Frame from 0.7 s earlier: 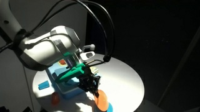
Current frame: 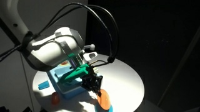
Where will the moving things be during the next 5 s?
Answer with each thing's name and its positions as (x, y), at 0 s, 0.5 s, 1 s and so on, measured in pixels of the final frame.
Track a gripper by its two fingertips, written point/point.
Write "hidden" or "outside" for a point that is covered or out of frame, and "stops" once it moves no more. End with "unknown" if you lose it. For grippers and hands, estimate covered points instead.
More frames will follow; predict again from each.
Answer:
orange plate: (104, 100) (104, 100) (105, 100) (106, 100) (106, 103) (106, 106) stops
gripper: (101, 96)/(100, 96) (103, 95)/(102, 96) (104, 96)/(103, 96) (104, 97)/(103, 97) (104, 98)/(103, 98) (105, 99)/(100, 100) (107, 94)/(94, 97) (92, 88)/(80, 88) (82, 85)/(71, 83) (90, 83)/(80, 79) (80, 76)/(72, 70)

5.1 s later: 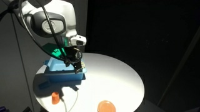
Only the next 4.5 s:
gripper: (76, 73)/(68, 67) (63, 68)/(54, 61) (57, 65)/(47, 59) (56, 59)/(46, 55) (50, 57)/(44, 53) (46, 51)/(41, 48) (47, 46)/(41, 42) stops

